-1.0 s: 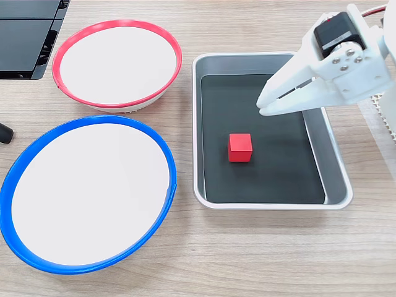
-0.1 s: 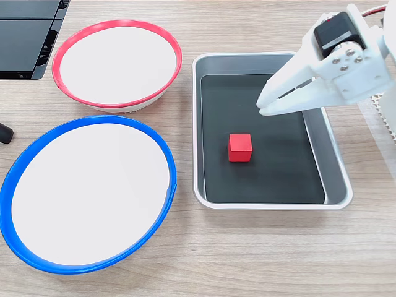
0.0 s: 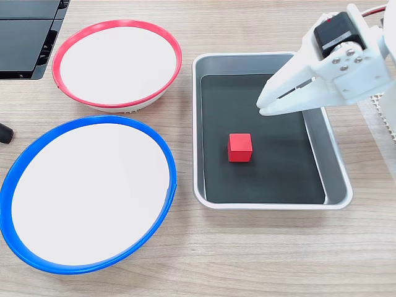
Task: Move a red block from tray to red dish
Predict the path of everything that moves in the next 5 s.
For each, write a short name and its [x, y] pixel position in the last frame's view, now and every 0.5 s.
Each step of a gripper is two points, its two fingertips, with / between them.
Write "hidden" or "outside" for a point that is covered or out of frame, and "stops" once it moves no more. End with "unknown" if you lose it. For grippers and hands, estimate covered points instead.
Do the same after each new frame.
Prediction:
red block: [240, 147] [240, 147] [240, 147] [240, 147] [240, 147] [240, 146] [240, 145] [241, 140] [217, 87] [156, 44] [118, 77]
white robot gripper: [259, 106]/[261, 113] [253, 74]/[255, 81] [166, 5]/[168, 12] [244, 105]/[249, 113] [240, 116]/[246, 138] [238, 124]/[243, 150] [237, 128]/[241, 155] [237, 129]/[240, 155] [223, 76]/[209, 100] [172, 33]/[141, 49] [115, 42]/[80, 49]

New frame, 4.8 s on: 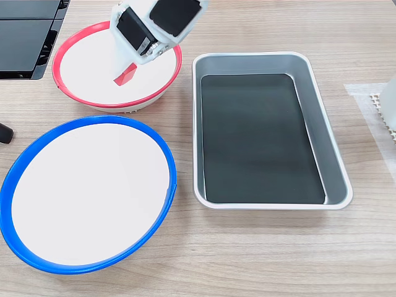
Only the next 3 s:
red block: [123, 72] [110, 85] stops
white robot gripper: [136, 64]/[113, 77] [84, 11]/[29, 6] outside [250, 101]/[252, 108] [259, 110]/[262, 116] stops

